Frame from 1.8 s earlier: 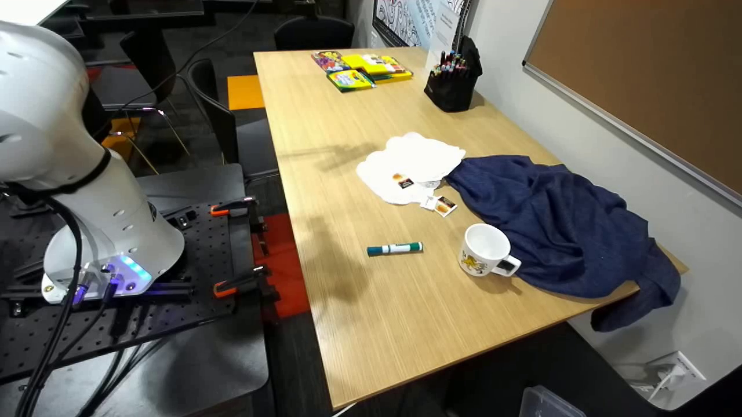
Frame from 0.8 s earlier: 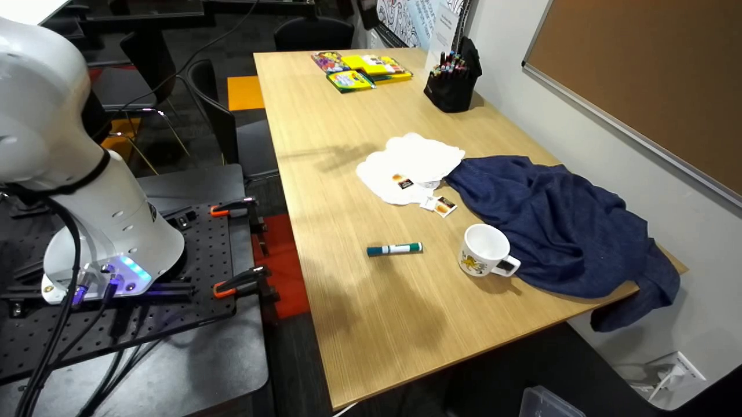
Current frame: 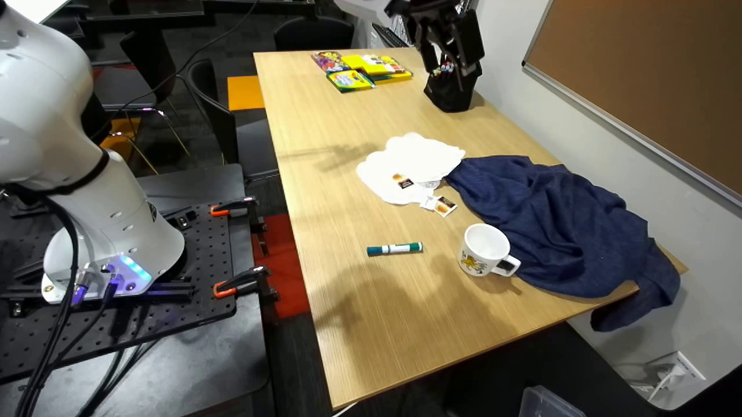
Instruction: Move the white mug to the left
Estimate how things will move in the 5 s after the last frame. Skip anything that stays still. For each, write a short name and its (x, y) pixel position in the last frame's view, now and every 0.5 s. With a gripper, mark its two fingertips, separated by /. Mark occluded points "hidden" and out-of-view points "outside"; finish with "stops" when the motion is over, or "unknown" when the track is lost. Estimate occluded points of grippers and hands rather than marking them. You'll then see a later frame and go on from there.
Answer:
gripper: (469, 83)/(435, 68) (479, 138)/(448, 117) (484, 153)/(454, 130) (497, 176)/(468, 151) (502, 204)/(474, 178) (487, 224)/(461, 196) (478, 233)/(453, 207) (483, 241)/(458, 217) (483, 244)/(471, 234) (481, 241)/(478, 238) (478, 236)/(474, 233)

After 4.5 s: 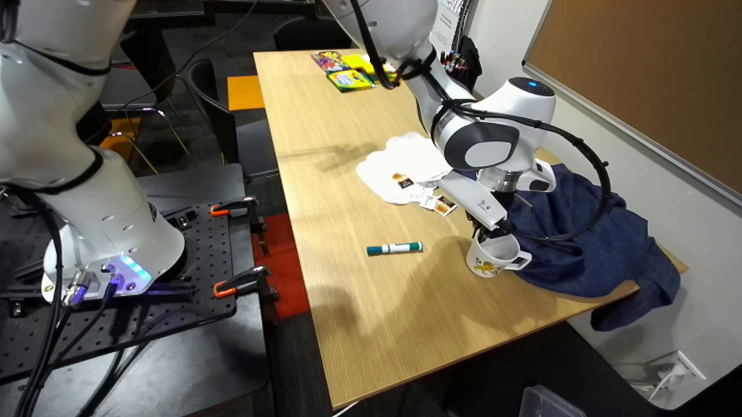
white mug with yellow print: (496, 254) (491, 246) (478, 240) (462, 232) (442, 214) (427, 202) (421, 199) (414, 193) (407, 183) (403, 178) (399, 175)
gripper: (481, 241)/(478, 238) (477, 235)/(474, 233) (468, 225)/(465, 222) (447, 223)/(443, 221) (426, 206)/(423, 204) (411, 189)/(408, 188) (409, 187)/(406, 186) (401, 187)/(398, 185) (394, 174)/(390, 173) (387, 167)/(384, 166) (389, 159)/(375, 155)

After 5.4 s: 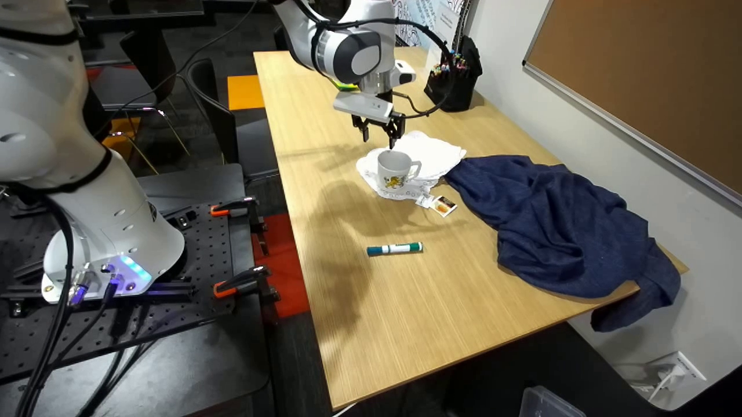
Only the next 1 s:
gripper: (392, 147)/(369, 141) (391, 128)/(363, 120) (392, 114)/(364, 103)

